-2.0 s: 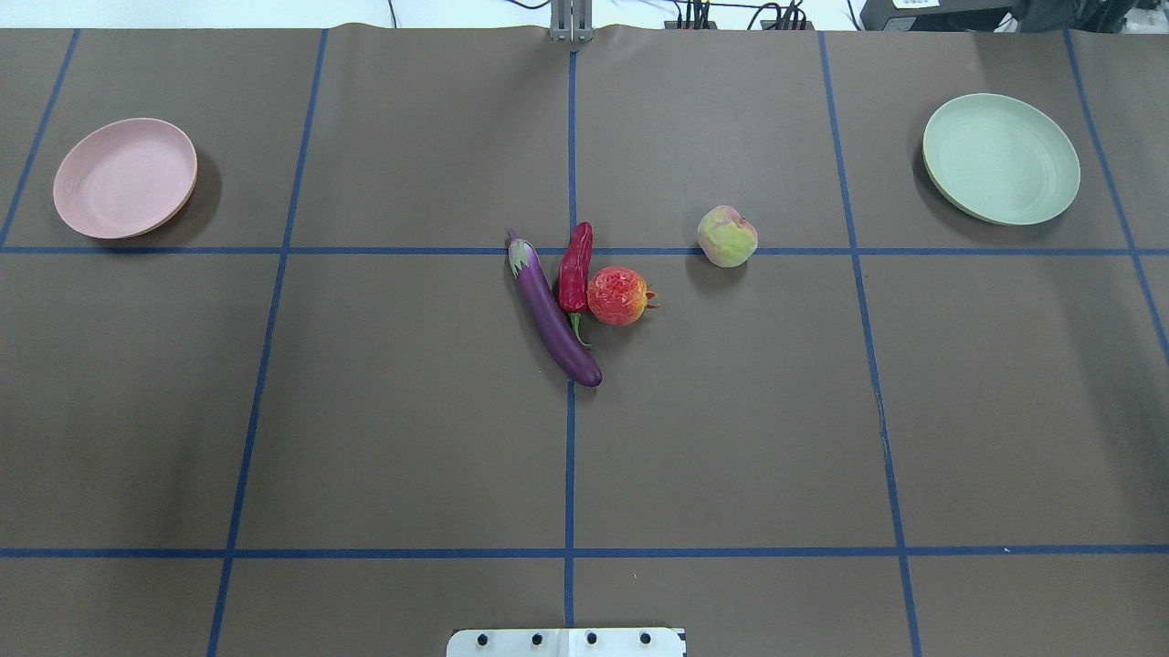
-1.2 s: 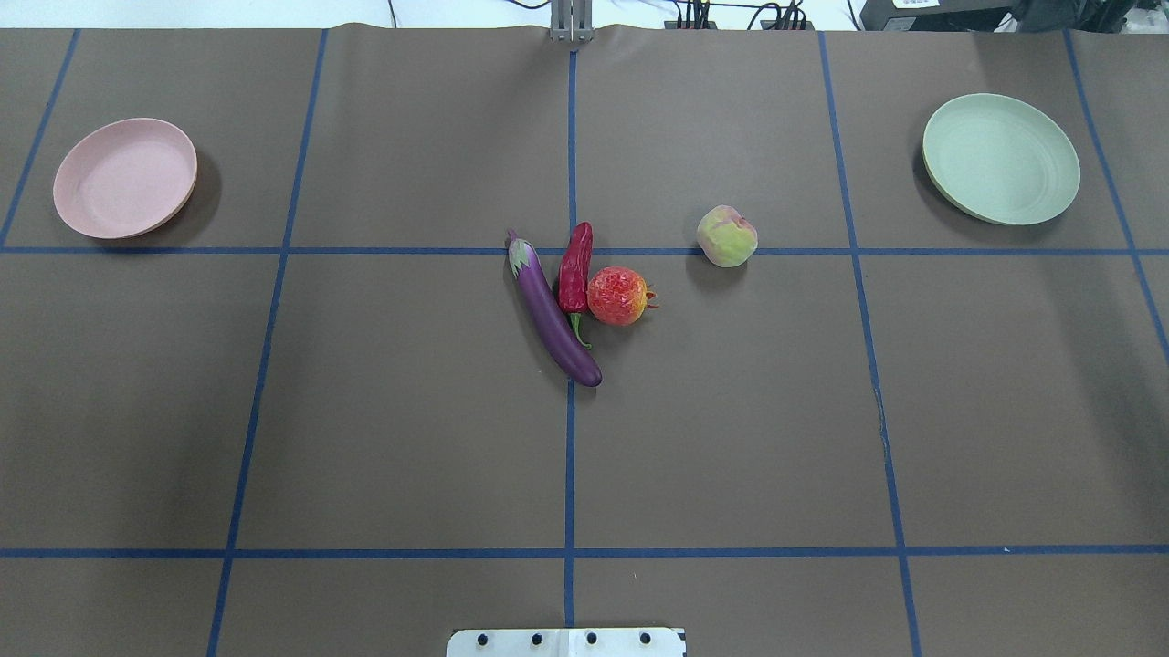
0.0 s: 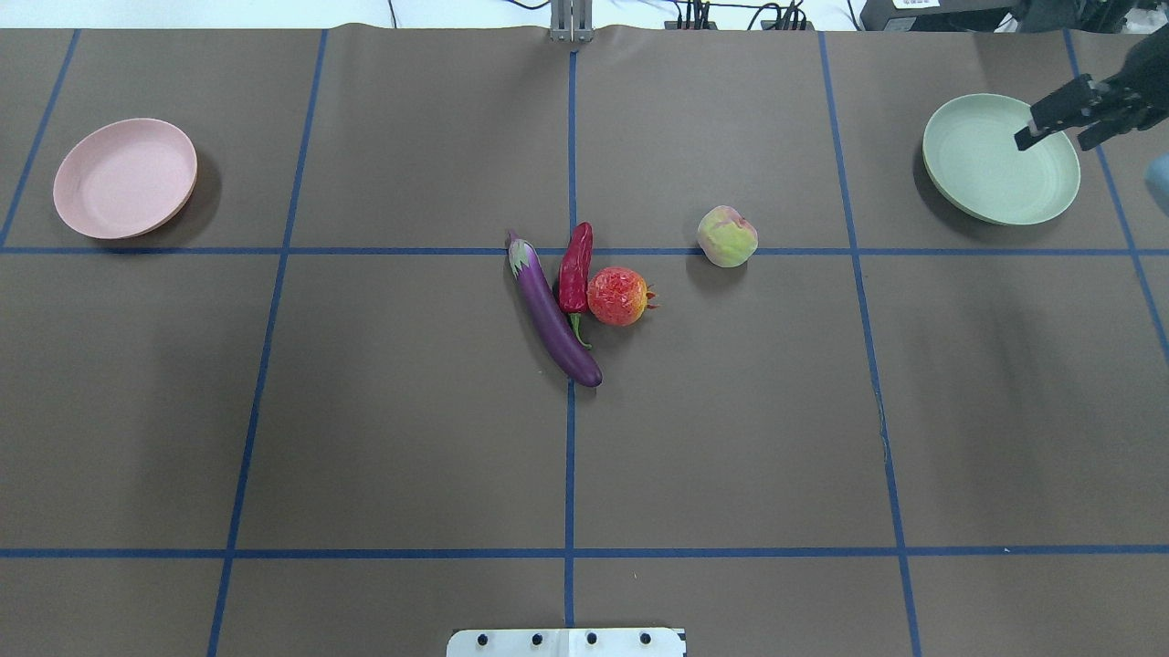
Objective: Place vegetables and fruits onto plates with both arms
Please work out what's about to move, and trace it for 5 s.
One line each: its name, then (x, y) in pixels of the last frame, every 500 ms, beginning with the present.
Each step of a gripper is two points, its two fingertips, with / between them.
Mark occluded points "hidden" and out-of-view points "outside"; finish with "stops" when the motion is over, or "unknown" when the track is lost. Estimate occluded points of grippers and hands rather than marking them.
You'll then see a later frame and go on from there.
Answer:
robot's left gripper: outside (31, 162)/(108, 159) (262, 217)/(334, 199) (359, 244)/(428, 221) (372, 243)/(441, 218) stops
robot's right gripper: (1017, 146)/(1075, 146) (881, 127)/(943, 136) (807, 144)/(871, 154) (733, 166)/(798, 179) (693, 191)/(755, 212) (688, 210)/(749, 230) (693, 200)/(755, 221) (697, 205)/(760, 225) (695, 221)/(756, 238) stops

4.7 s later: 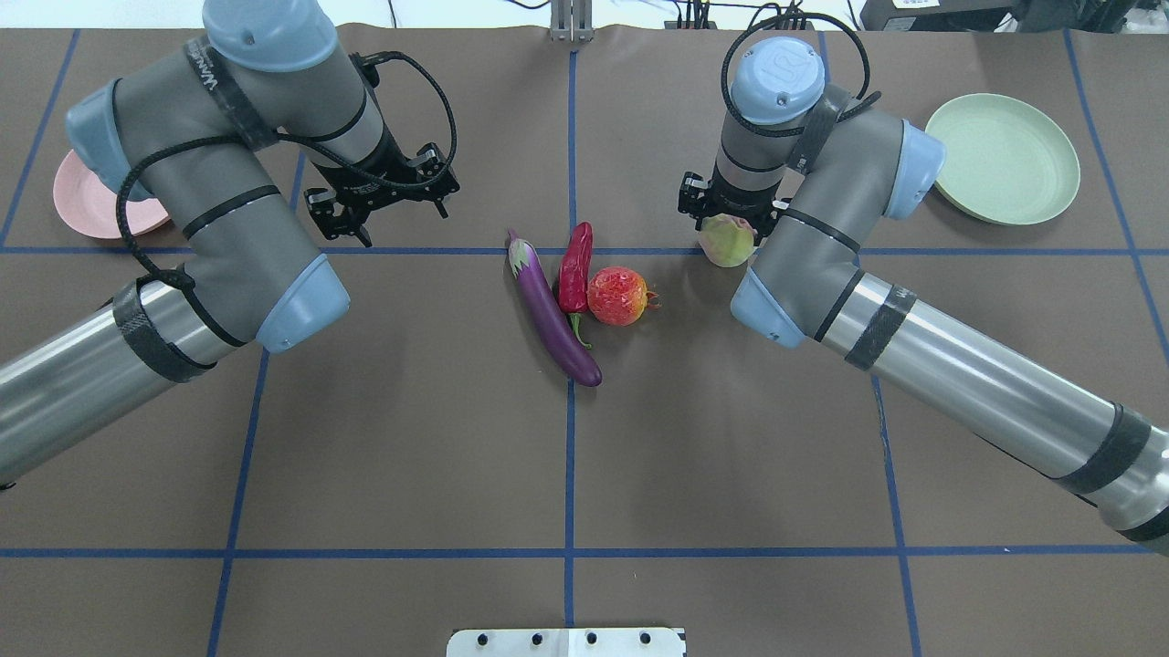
purple eggplant: (553, 314) (553, 314) (553, 314) (553, 314) (553, 314) (553, 314) (553, 314) (553, 313) (553, 307) (527, 262) (455, 197)
green-pink peach: (727, 237) (750, 195) (790, 151) (872, 106) (952, 82) (1016, 75) (1038, 96) (1051, 120) (1047, 149) (1051, 166) (1046, 171)
robot's left gripper: (372, 240)/(441, 214) (391, 252)/(460, 224) (455, 271)/(520, 244) (485, 266)/(537, 243) (492, 264)/(542, 242) (496, 272)/(544, 251) (502, 277)/(547, 259) (514, 278)/(547, 264) (520, 270)/(537, 263) (491, 221)/(508, 212) (429, 159)/(447, 151)
robot's right gripper: (701, 227)/(755, 241) (709, 203)/(761, 218) (756, 136)/(811, 153) (843, 96)/(901, 104) (924, 75)/(984, 77) (984, 72)/(1045, 68) (1013, 95)/(1072, 89) (1018, 121)/(1076, 115) (1014, 156)/(1070, 147) (1022, 171)/(1079, 161) (1002, 150)/(1071, 140)

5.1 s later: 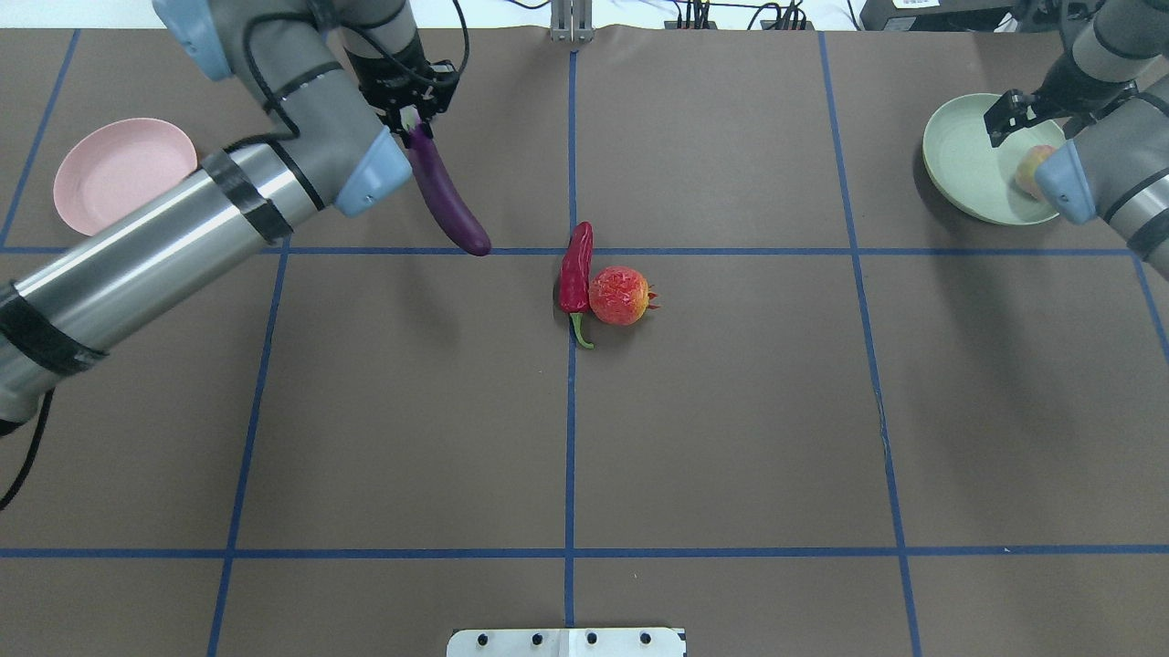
purple eggplant: (442, 186) (250, 116) (208, 126) (169, 136) (131, 147) (116, 155) stops
robot's left gripper: (408, 144)/(427, 137) (233, 66)/(254, 63) (127, 48)/(149, 47) (124, 75)/(146, 76) (132, 100)/(153, 104) (120, 113)/(142, 118) (80, 79)/(148, 93) (85, 70)/(158, 81) (109, 67)/(180, 74) stops
robot's right gripper: (993, 144)/(1061, 136) (906, 123)/(972, 132) (800, 149)/(870, 163) (731, 187)/(801, 203) (718, 201)/(789, 217) (712, 207)/(783, 223) (691, 240)/(761, 252) (634, 258)/(703, 268) (605, 271)/(672, 280) (589, 280)/(655, 287) (587, 289)/(652, 295)

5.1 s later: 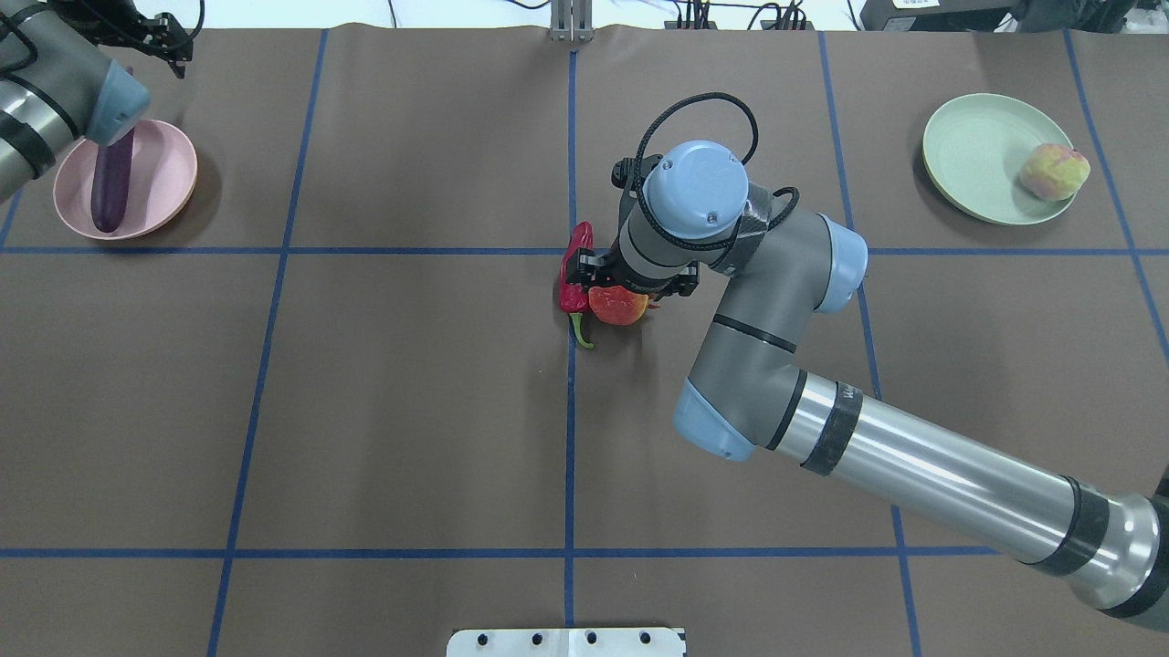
red chili pepper: (575, 277) (575, 277) (574, 277) (574, 277) (574, 277) (574, 277) (574, 277) (574, 277) (578, 278) (579, 260) (533, 198)
red pomegranate: (619, 296) (618, 295) (615, 287) (621, 259) (673, 215) (790, 173) (853, 151) (890, 143) (903, 143) (920, 142) (944, 146)
robot's left gripper: (109, 71)/(180, 77) (109, 72)/(180, 78) (114, 71)/(185, 76) (161, 84)/(231, 85) (310, 133)/(374, 119) (472, 215)/(537, 199) (532, 251)/(596, 242) (550, 269)/(609, 263) (562, 284)/(602, 280) (572, 276)/(595, 274) (536, 210)/(559, 205)
robot's right gripper: (588, 289)/(652, 296) (590, 290)/(654, 296) (588, 287)/(640, 292) (596, 247)/(649, 255) (669, 192)/(725, 200) (764, 167)/(820, 169) (833, 147)/(889, 143) (864, 145)/(920, 138) (872, 145)/(928, 138) (883, 145)/(939, 137) (915, 146)/(968, 134)

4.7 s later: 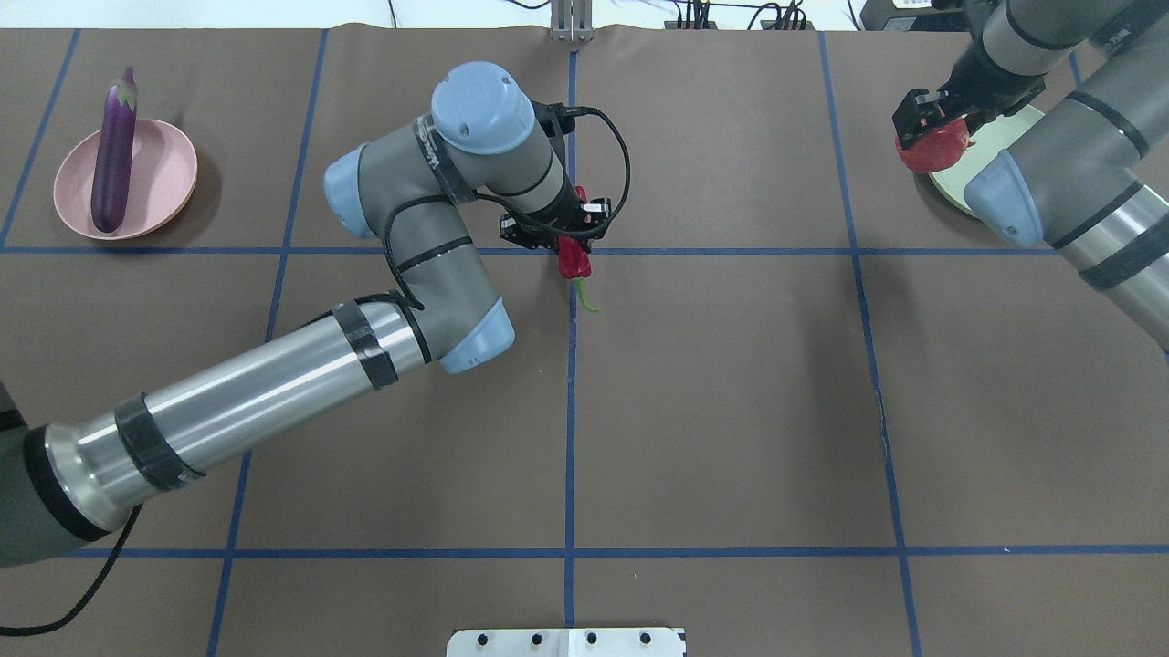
red chili pepper: (575, 243) (492, 154) (357, 90) (203, 70) (109, 84) (103, 113) (127, 145) (144, 175) stops
red pomegranate: (933, 142) (955, 150) (997, 159) (1007, 178) (1012, 191) stops
robot's left gripper: (563, 250)/(586, 247) (492, 166)/(516, 159) (349, 92)/(373, 87) (183, 74)/(207, 75) (84, 84)/(110, 88) (84, 117)/(111, 120) (114, 151)/(140, 153) (122, 176)/(150, 178) (97, 150)/(165, 160) outside/(63, 158) outside
robot's right gripper: (901, 145)/(956, 134) (925, 150)/(975, 137) (978, 169)/(1025, 152) (986, 166)/(1047, 143) (964, 151)/(1025, 133) (925, 135)/(987, 127) (902, 131)/(963, 127) (886, 125)/(948, 124) (900, 129)/(969, 131) (955, 171)/(1028, 171) (1054, 208)/(1125, 205)

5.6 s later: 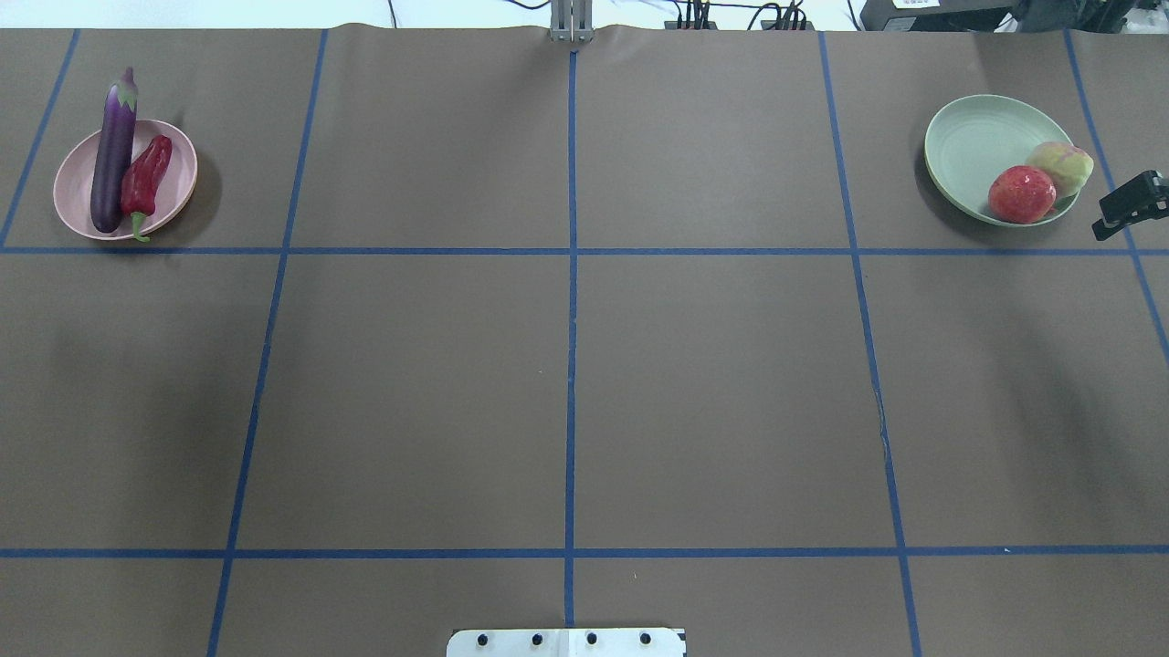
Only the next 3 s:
robot's right gripper: (1098, 236)/outside outside outside outside outside outside outside

